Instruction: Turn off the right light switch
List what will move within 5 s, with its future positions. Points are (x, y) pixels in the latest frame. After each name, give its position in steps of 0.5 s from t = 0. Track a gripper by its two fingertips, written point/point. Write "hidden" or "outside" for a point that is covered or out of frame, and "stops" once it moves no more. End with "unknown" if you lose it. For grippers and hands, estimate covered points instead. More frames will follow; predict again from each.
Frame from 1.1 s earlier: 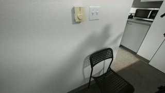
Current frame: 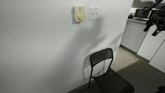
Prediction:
gripper: (145, 32)/(153, 36) (136, 31)/(147, 33) (132, 28)/(142, 32) (119, 21)/(125, 28) (112, 18)/(117, 26) (112, 16)/(117, 25) (106, 15)/(110, 24) (103, 8)/(106, 18) (97, 9)/(101, 19) (98, 6)/(101, 15) (97, 10)/(100, 19)

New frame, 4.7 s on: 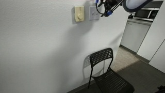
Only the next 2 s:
gripper: (99, 7)/(101, 16) (97, 11)/(100, 20) (98, 12)/(100, 21) (98, 15)/(100, 23) (101, 23)/(106, 29)

